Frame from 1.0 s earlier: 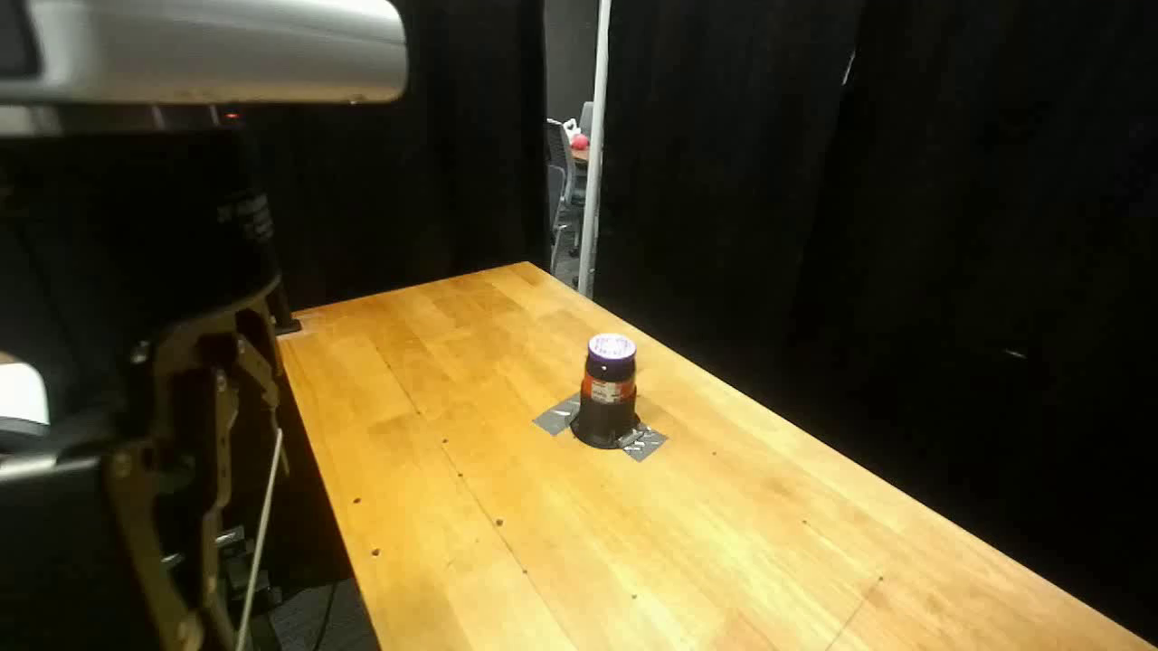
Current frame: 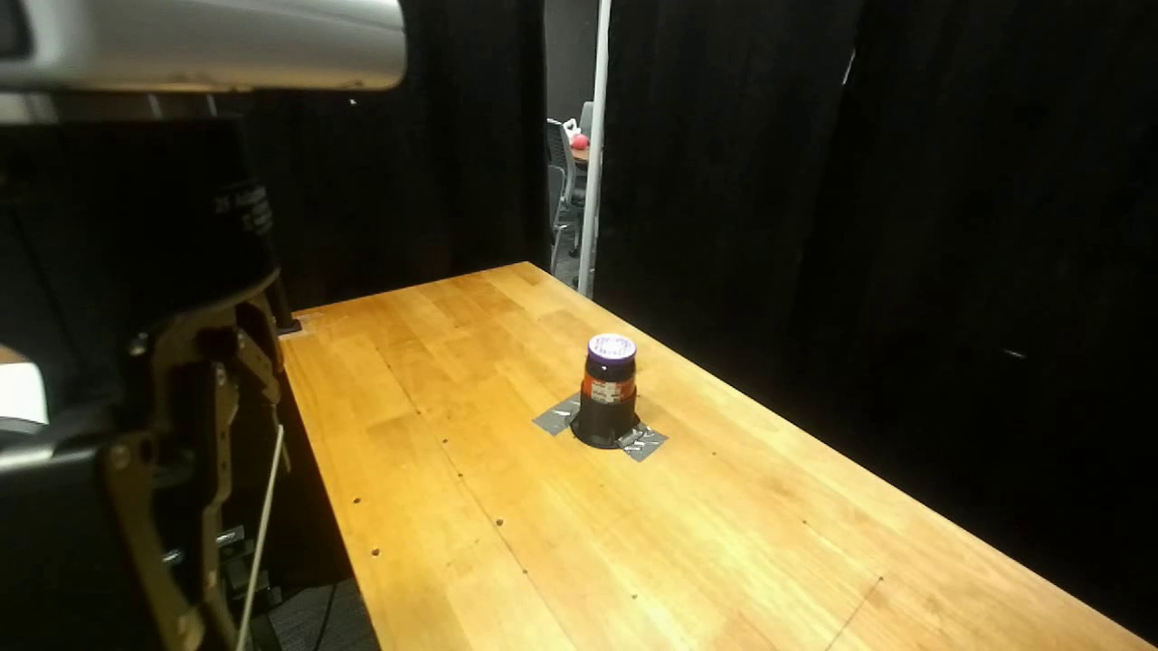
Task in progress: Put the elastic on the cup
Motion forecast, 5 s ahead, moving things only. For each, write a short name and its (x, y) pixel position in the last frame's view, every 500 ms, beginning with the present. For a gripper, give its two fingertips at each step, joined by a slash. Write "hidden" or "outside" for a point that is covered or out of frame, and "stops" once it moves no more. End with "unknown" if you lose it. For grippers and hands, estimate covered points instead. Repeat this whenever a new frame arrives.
thin elastic band: (255, 564) (269, 545) (347, 454) (467, 346) (542, 315) (592, 318) (621, 330) (633, 342) (642, 354) (628, 356) (619, 357)
gripper: outside/(262, 489) outside/(262, 489) (354, 479)/(347, 398) (486, 355)/(457, 316) (560, 326)/(525, 299) (609, 329)/(572, 305) (648, 347)/(610, 324) (664, 363)/(626, 340) (658, 371)/(622, 344) (641, 374)/(608, 348) (635, 373)/(603, 348)

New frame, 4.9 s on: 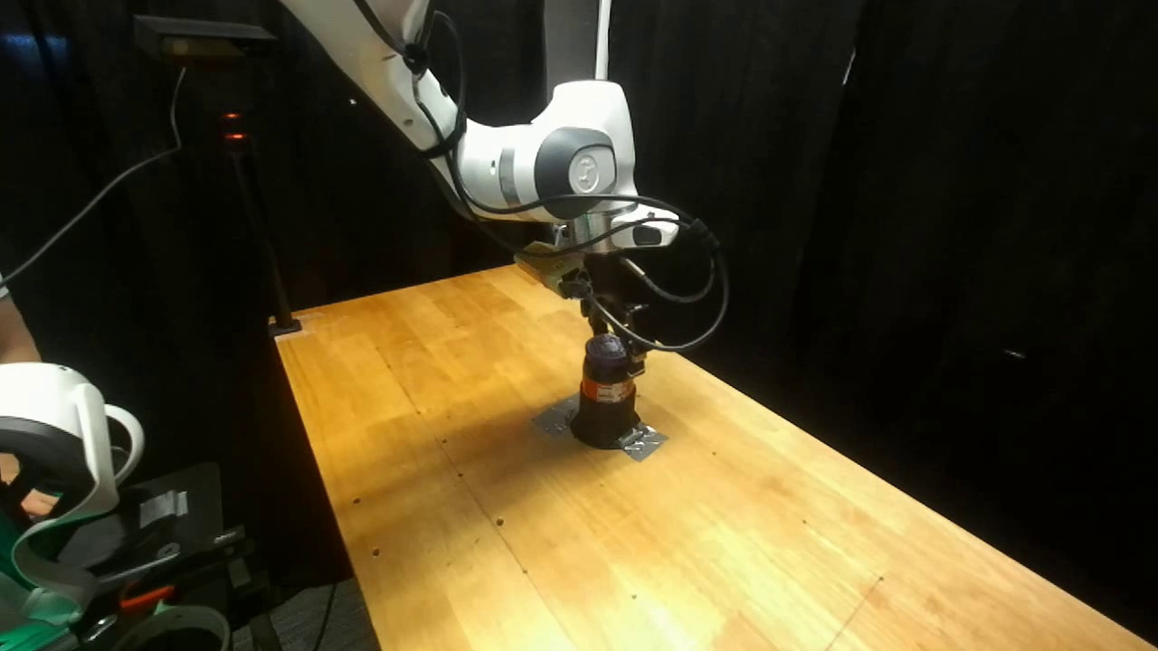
thin elastic band: (621, 356) (610, 360) (603, 362) (595, 362) (592, 369) (593, 376) (594, 380) (597, 381) (599, 380) (594, 378) (606, 371)
gripper: (636, 373)/(603, 348) (622, 373)/(591, 350) (609, 377)/(578, 355) (594, 380)/(561, 360) (590, 390)/(558, 367) (595, 400)/(562, 376) (591, 404)/(562, 382) (579, 398)/(569, 389) (571, 398)/(568, 394) (555, 386)/(552, 381) (549, 378)/(546, 373)

